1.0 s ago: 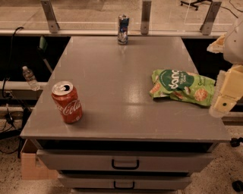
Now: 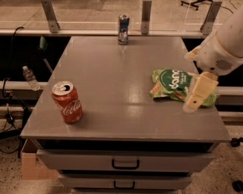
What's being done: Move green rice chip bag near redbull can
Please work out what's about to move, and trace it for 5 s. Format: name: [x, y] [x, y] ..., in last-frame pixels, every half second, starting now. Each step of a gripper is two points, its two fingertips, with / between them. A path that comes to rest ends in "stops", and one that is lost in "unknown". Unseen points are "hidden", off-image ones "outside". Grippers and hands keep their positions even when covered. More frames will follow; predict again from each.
green rice chip bag: [183, 87] [184, 86] [185, 85] [186, 83] [188, 81] [195, 68] [202, 55] [201, 47] [183, 47] [167, 43] [159, 43]
robot gripper: [188, 110]/[185, 57] [183, 104]/[182, 61] [178, 98]/[179, 65] [175, 93]/[177, 69] [175, 90]/[178, 70] [182, 76]/[186, 57] [189, 62]/[194, 44] [189, 53]/[193, 36] [172, 52]/[177, 37] [158, 48]/[161, 35] [151, 48]/[154, 35]

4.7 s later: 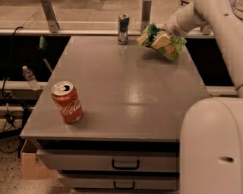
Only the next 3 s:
green rice chip bag: [162, 42] [158, 43] [155, 44] [153, 44] stops
robot gripper: [153, 47]/[156, 34] [149, 48]/[153, 36] [146, 48]/[149, 36] [143, 50]/[146, 35] [140, 55]/[144, 30] [153, 46]/[158, 20] [167, 37]/[172, 11]

